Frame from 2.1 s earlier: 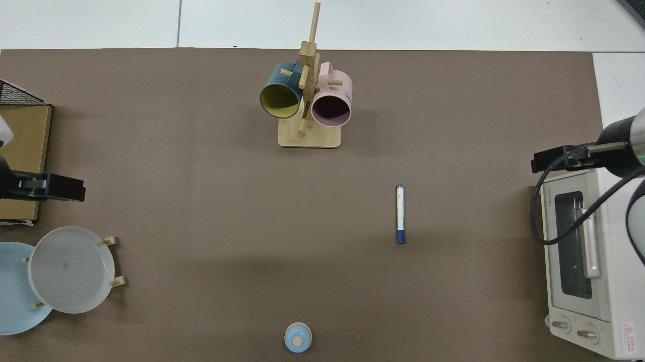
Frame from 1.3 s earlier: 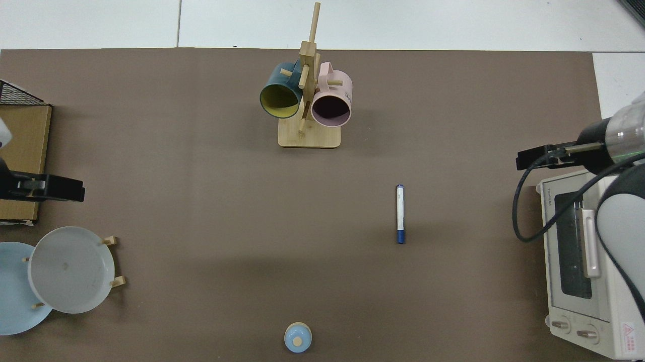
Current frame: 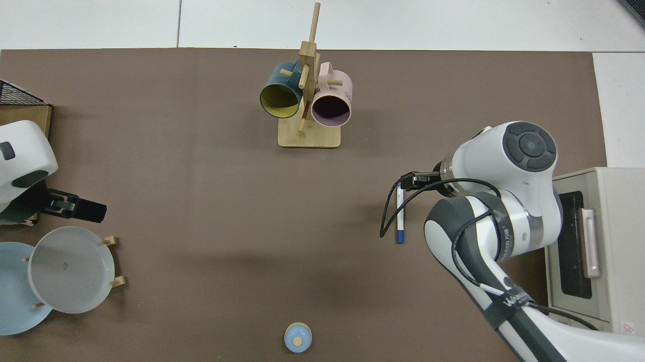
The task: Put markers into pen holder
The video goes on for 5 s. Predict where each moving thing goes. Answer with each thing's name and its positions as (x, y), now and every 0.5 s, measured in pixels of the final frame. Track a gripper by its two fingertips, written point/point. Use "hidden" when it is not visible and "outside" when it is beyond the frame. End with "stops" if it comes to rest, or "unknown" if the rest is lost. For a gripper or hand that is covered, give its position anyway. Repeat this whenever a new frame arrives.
white marker with blue cap: (400, 214) (400, 214) (400, 214) (400, 214) (398, 214) (397, 204) (383, 205) (343, 211) (313, 215) (301, 218) (296, 213)
robot's left gripper: (101, 214)/(49, 203) (103, 212)/(52, 201) (103, 212)/(52, 201) (103, 212)/(51, 201) (102, 212)/(51, 201) (104, 207)/(52, 196) (152, 203)/(103, 183) (188, 215)/(157, 172) (236, 220)/(210, 175) (267, 233)/(245, 187) (277, 233)/(263, 202)
robot's right gripper: (446, 189)/(409, 188) (426, 193)/(391, 190) (419, 195)/(387, 192) (409, 196)/(390, 195) (400, 196)/(394, 196) (407, 181)/(400, 179) (393, 185)/(386, 182) (363, 191)/(357, 185) (336, 204)/(331, 196) (326, 208)/(321, 200) (320, 206)/(316, 198)

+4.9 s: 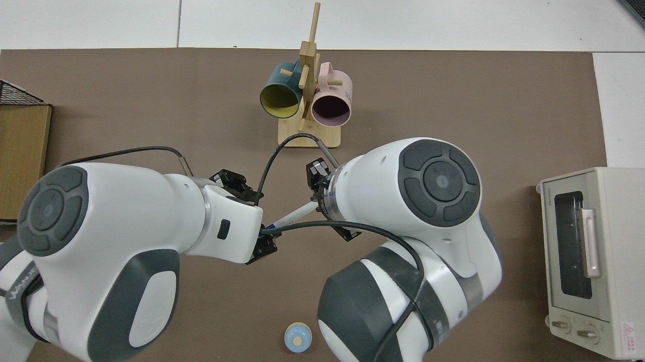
white marker with blue cap: (296, 214) (293, 209) (289, 205) (250, 193) (185, 181) (90, 171) hidden hidden hidden hidden hidden
robot's left gripper: (277, 235)/(260, 199) (278, 224)/(274, 216) (274, 221)/(270, 213) (234, 209)/(230, 202) (174, 195)/(170, 188) (57, 188)/(53, 179) outside outside outside outside outside
robot's right gripper: (320, 207)/(316, 199) (319, 202)/(315, 194) (328, 211)/(311, 183) (445, 186)/(402, 160) (546, 181)/(492, 180) (562, 177)/(508, 176) (599, 177)/(545, 170) stops

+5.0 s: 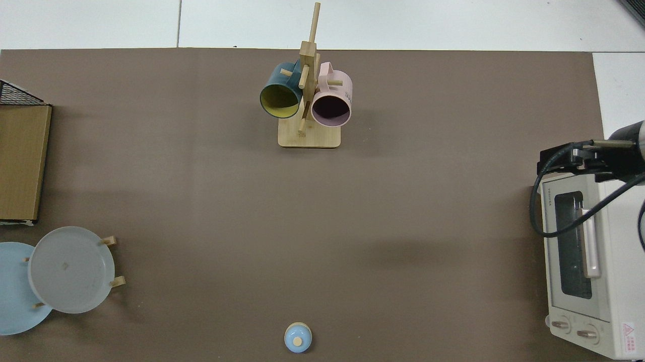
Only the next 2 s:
robot's left gripper: outside outside (115, 165)/(66, 144) (130, 156)/(77, 155) (116, 165)/(59, 166)

